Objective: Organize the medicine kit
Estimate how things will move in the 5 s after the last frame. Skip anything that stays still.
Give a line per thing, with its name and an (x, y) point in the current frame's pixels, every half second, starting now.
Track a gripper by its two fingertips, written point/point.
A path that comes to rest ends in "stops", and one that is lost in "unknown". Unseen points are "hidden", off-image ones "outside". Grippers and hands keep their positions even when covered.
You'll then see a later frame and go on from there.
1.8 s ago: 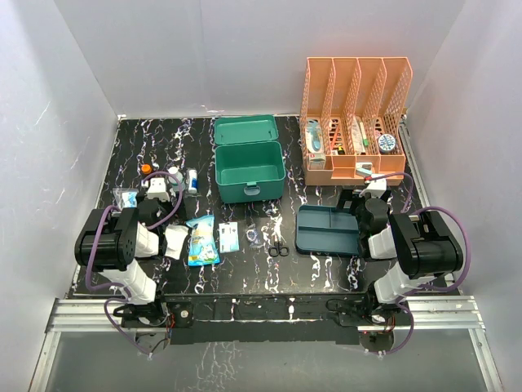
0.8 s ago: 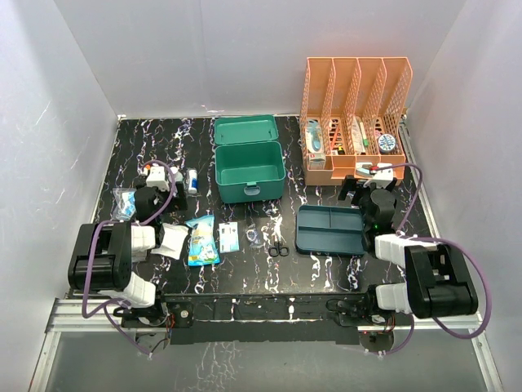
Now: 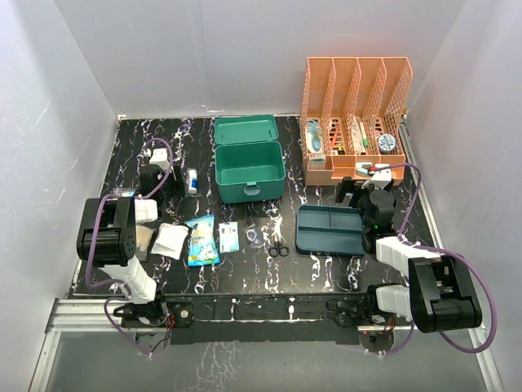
robot's left gripper: (166, 181)/(182, 180) (173, 179)/(183, 179) (176, 152)/(186, 155) (224, 151)/(230, 160) (246, 161)/(249, 171) (247, 172)/(249, 181) (248, 159)/(253, 180) (162, 123)/(189, 139) (138, 176)/(163, 174) (143, 182)/(166, 178) (147, 183)/(160, 180)

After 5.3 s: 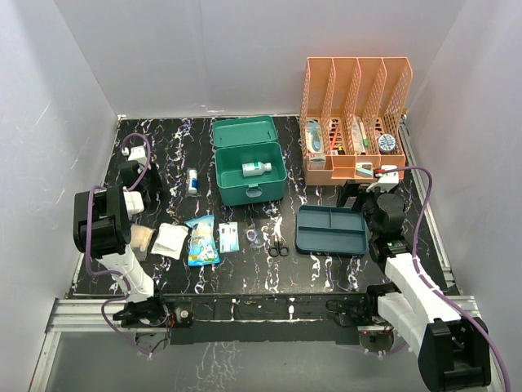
white and blue bandage roll: (192, 181) (192, 181) (192, 181) (192, 181) hidden hidden (192, 181) (192, 181) (191, 182) (190, 180) (210, 163)
robot's left gripper: (149, 181)/(159, 179) (159, 132)/(169, 135) (223, 159)/(229, 168) (228, 175)/(230, 185) (231, 176)/(231, 192) (233, 163)/(235, 184) (173, 125)/(193, 135) (181, 163)/(199, 163) (184, 180)/(201, 178) (190, 182)/(194, 181) (193, 127)/(197, 128)
robot's right gripper: (340, 184)/(369, 185) (340, 183)/(369, 184) (341, 179)/(371, 180) (342, 179)/(372, 180) (342, 179)/(372, 180) (342, 180)/(372, 181) (339, 181)/(369, 182) (292, 165)/(324, 158) (286, 175)/(319, 167) (294, 172)/(328, 166) (298, 170)/(333, 166)

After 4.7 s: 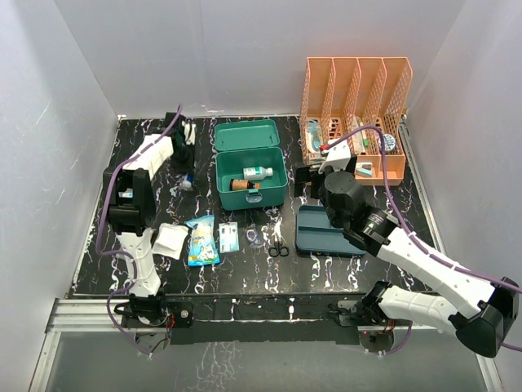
white and blue bandage roll: (188, 178) (229, 150) (239, 170) (246, 183) hidden hidden hidden hidden hidden hidden hidden
small clear bag of blue wipes: (126, 204) (126, 204) (126, 204) (126, 204) (126, 204) (126, 204) (126, 204) (122, 206) (154, 168) (214, 151) (248, 169)
robot's left gripper: (189, 175)/(193, 175) (238, 143)/(241, 145) (247, 169)/(249, 172) (252, 189)/(253, 193) (251, 172)/(258, 190) (133, 139)/(156, 146) (121, 200)/(141, 196) (120, 208)/(137, 204) (131, 187)/(132, 187) (240, 144)/(242, 145) (257, 180)/(258, 182)
robot's right gripper: (296, 172)/(331, 166) (301, 170)/(336, 167) (312, 173)/(347, 170) (315, 174)/(351, 172) (316, 176)/(351, 174) (304, 178)/(339, 173) (258, 198)/(290, 185) (250, 203)/(282, 189) (257, 197)/(291, 186) (289, 188)/(325, 184) (300, 194)/(337, 191)

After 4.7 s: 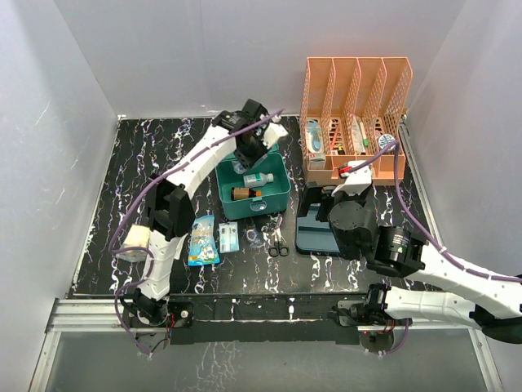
small clear bag of blue wipes: (242, 163) (253, 174) (263, 185) stops
clear bag of beige gloves: (136, 243) (136, 243) (136, 243) (136, 243) (136, 243) (136, 243) (154, 208) (178, 162) (232, 154) (267, 173) (266, 183)
robot's left gripper: (249, 166)/(250, 168) (256, 186)/(257, 188) (254, 177)/(260, 191) (187, 136)/(205, 147) (126, 217)/(144, 218) (115, 241)/(132, 241) (129, 244)/(131, 244) (113, 170)/(114, 170) (235, 155)/(235, 156) (264, 168)/(265, 169) (256, 184)/(260, 189)
robot's right gripper: (300, 188)/(337, 186) (302, 195)/(338, 193) (302, 196)/(339, 194) (299, 195)/(335, 192) (288, 198)/(323, 194) (277, 201)/(312, 195) (274, 203)/(309, 197) (280, 205)/(315, 200) (313, 198)/(350, 199) (324, 202)/(361, 204) (326, 203)/(363, 206)

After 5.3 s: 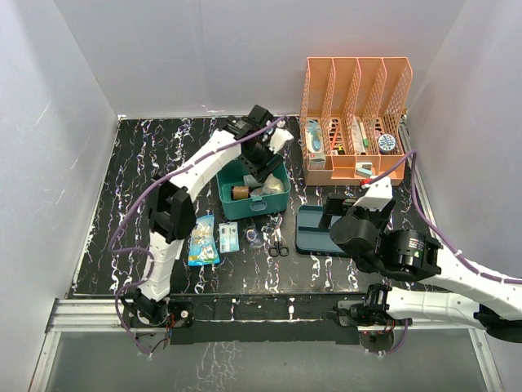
blue and yellow cotton packet: (202, 241) (202, 241) (202, 241) (202, 241) (202, 241) (204, 208) (208, 170) (233, 176) (239, 184) (239, 189) (237, 189)
robot's left gripper: (253, 169)/(264, 181) (208, 148)/(225, 160) (164, 204)/(182, 207) (183, 224)/(200, 225) (192, 234)/(209, 234) (200, 226)/(202, 226) (207, 161)/(209, 161) (236, 164)/(238, 164) (239, 179)/(241, 179) (239, 189)/(241, 189) (232, 183)/(245, 184)
robot's right gripper: (325, 204)/(362, 207) (323, 204)/(360, 206) (316, 206)/(352, 206) (311, 207)/(348, 208) (316, 207)/(352, 209) (321, 209)/(357, 212) (317, 210)/(353, 212) (318, 209)/(355, 211) (324, 208)/(360, 212) stops

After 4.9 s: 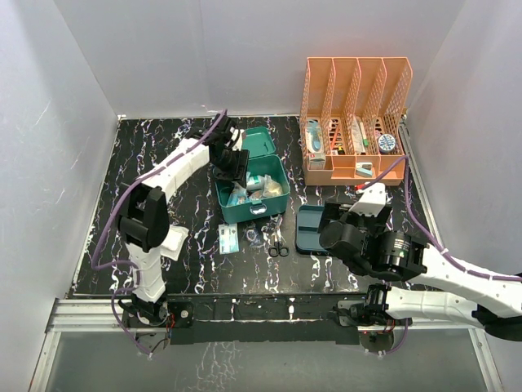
white gauze packet: (170, 241) (170, 241) (170, 241) (168, 242) (189, 157) (247, 171) (255, 179) (257, 183) stops
robot's left gripper: (232, 185)/(245, 186) (175, 151)/(189, 153) (159, 218)/(171, 222) (161, 235)/(166, 237) (169, 146)/(171, 146) (243, 168)/(245, 168) (254, 172)/(256, 172) (247, 183)/(249, 183) (242, 185)/(250, 183) (235, 172)/(244, 170) (224, 166)/(234, 166)
robot's right gripper: (326, 209)/(363, 213) (319, 207)/(355, 209) (316, 208)/(352, 210) (318, 209)/(354, 211) (320, 209)/(356, 212) (326, 211)/(362, 214) (333, 213)/(369, 218) (333, 215)/(369, 220) (332, 215)/(368, 221) (325, 216)/(361, 222) (323, 190)/(356, 196)

